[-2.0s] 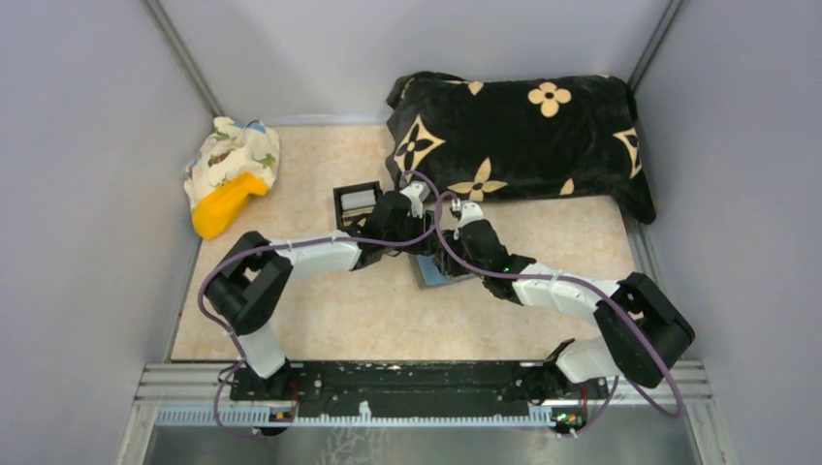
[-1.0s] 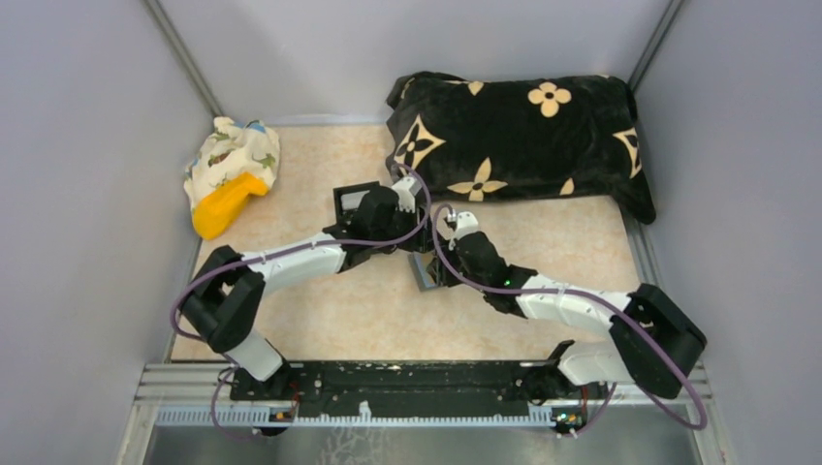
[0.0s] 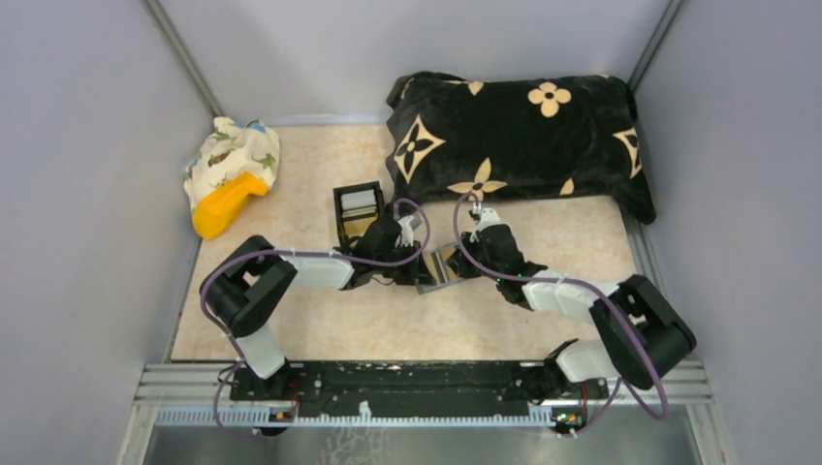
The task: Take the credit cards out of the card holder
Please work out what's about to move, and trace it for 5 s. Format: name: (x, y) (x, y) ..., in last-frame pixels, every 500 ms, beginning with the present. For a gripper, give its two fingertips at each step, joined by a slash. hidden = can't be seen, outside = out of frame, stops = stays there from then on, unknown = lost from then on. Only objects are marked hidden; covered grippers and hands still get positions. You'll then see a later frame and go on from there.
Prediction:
gold card with black stripe: (434, 267) (433, 267) (432, 268) (432, 268) (433, 268) (442, 266) (450, 260) (446, 249) stops
robot's left gripper: (434, 282)/(435, 282) (432, 283)/(432, 283) (425, 280)/(425, 280) (422, 276)/(422, 276) (420, 273)/(420, 273) (421, 273)/(421, 273) (414, 264)/(428, 266) (424, 250)/(437, 256) (435, 249)/(439, 256) (438, 252)/(438, 252) (442, 260)/(442, 261)
robot's right gripper: (447, 261)/(448, 260) (446, 263)/(451, 264) (440, 264)/(445, 265) (435, 264)/(443, 264) (440, 268)/(441, 268) (452, 266)/(452, 266) (458, 258)/(458, 258) (454, 246)/(454, 246) stops

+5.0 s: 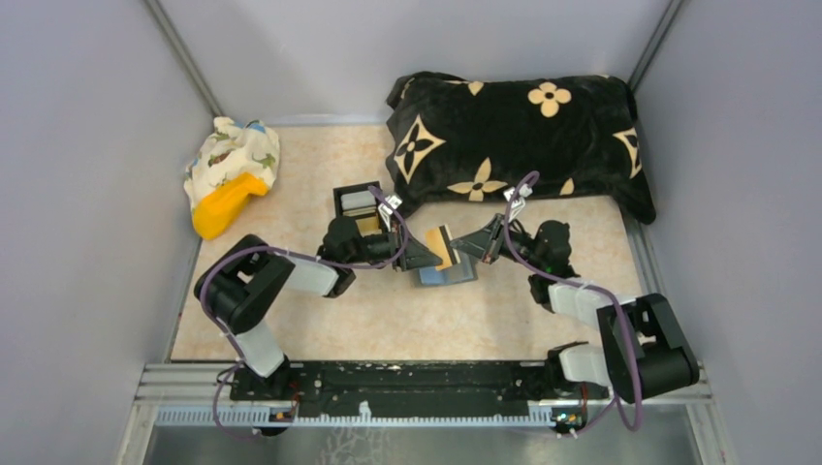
gold card with black stripe: (441, 248) (441, 248) (441, 247) (438, 242) (435, 240) (435, 241) (435, 239) (429, 213) (417, 179) (427, 166) (438, 153)
robot's left gripper: (442, 261)/(442, 261) (443, 262)/(443, 262) (444, 260)/(444, 260) (441, 253)/(441, 253) (439, 254)/(439, 254) (440, 254)/(440, 254) (440, 255)/(440, 255) (430, 256)/(431, 260) (402, 251)/(407, 256) (369, 221)/(387, 221) (369, 225)/(390, 228)
robot's right gripper: (450, 242)/(450, 242) (448, 242)/(449, 241) (449, 241)/(449, 241) (449, 240)/(450, 239) (448, 236)/(449, 235) (444, 235)/(445, 235) (443, 237)/(443, 237) (437, 210)/(437, 210) (419, 170)/(419, 170) (395, 191)/(395, 191) (444, 147)/(444, 147)

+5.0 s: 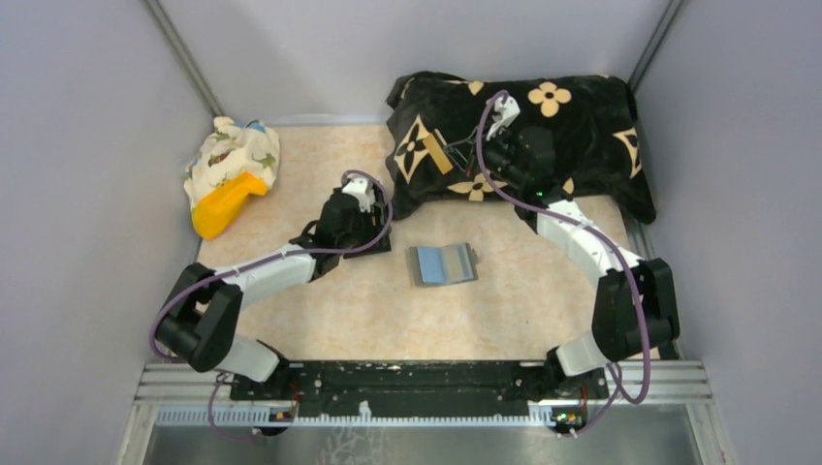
gold card with black stripe: (439, 152) (440, 163) (441, 164) (437, 169) (414, 180) (384, 214) (368, 245) (363, 257) stops
black compartment tray: (362, 218) (361, 220) (363, 227) (363, 244) (364, 252) stops
robot's left gripper: (369, 225)/(389, 228) (370, 232)/(389, 235) (373, 244)/(391, 248) (382, 265)/(400, 269) (372, 259)/(394, 262) (333, 234)/(355, 231) (316, 236)/(338, 231) stops
robot's right gripper: (444, 147)/(444, 147) (446, 159)/(446, 159) (446, 157)/(446, 157) (443, 162)/(443, 162) (421, 175)/(421, 175) (375, 206)/(375, 206) (369, 240)/(369, 240) (357, 254)/(357, 254) stops

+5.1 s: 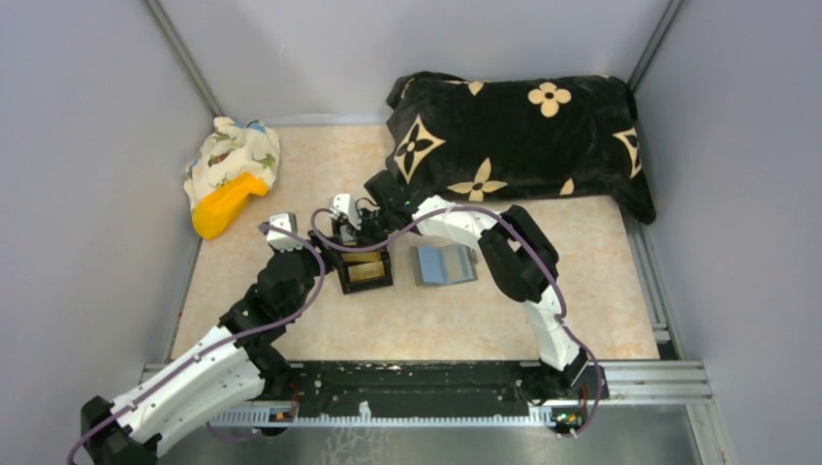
robot's left gripper: (316, 240)/(338, 236) (317, 240)/(339, 236) (319, 241)/(341, 237) (318, 242)/(350, 237) (340, 229)/(372, 226) (442, 240)/(442, 240) (446, 273)/(446, 273) stops
robot's right gripper: (356, 252)/(356, 252) (356, 252)/(357, 247) (359, 248)/(360, 241) (361, 235)/(365, 222) (422, 188)/(438, 178) (475, 215)/(475, 215) (463, 241)/(463, 241) (461, 254)/(462, 253) (474, 255)/(475, 255) (475, 260)/(475, 260) (470, 261)/(471, 261)

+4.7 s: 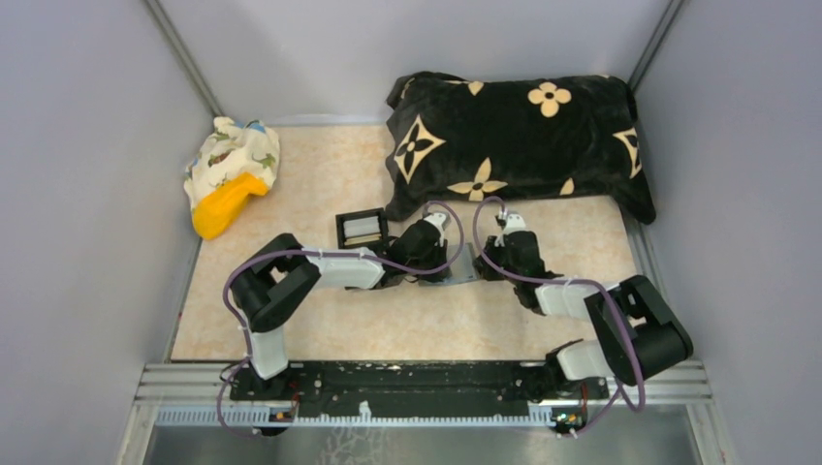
robot's right gripper: (473, 262)/(474, 262) (468, 260)/(468, 260) (454, 255)/(455, 255) (448, 256)/(448, 256) (462, 262)/(462, 262) (474, 269)/(474, 269) (483, 258)/(491, 259) (463, 258)/(477, 255) (472, 254)/(472, 254) (491, 249)/(492, 249) (490, 256)/(509, 257)

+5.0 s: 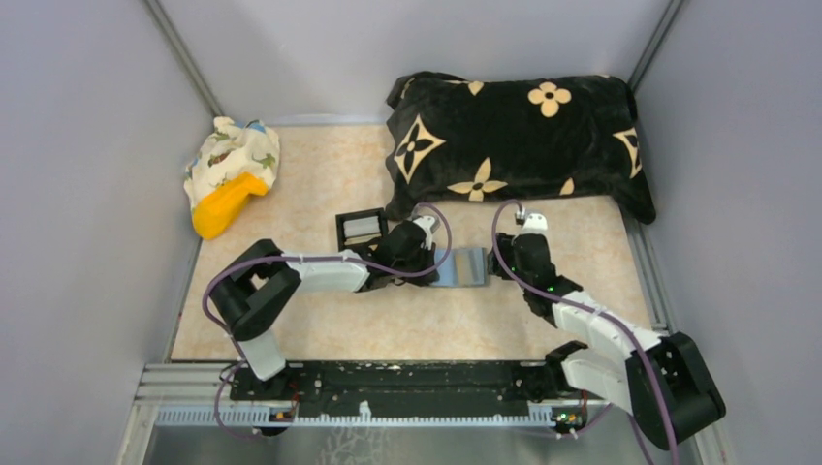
robot's right gripper: (490, 256)/(509, 257) (483, 245)/(490, 244) (481, 257)/(481, 257) (475, 261)/(475, 261) (461, 262)/(461, 262) (453, 266)/(453, 266) (451, 265)/(451, 265) (457, 262)/(457, 262) (457, 262)/(457, 262) (455, 261)/(455, 261) (462, 253)/(462, 253)

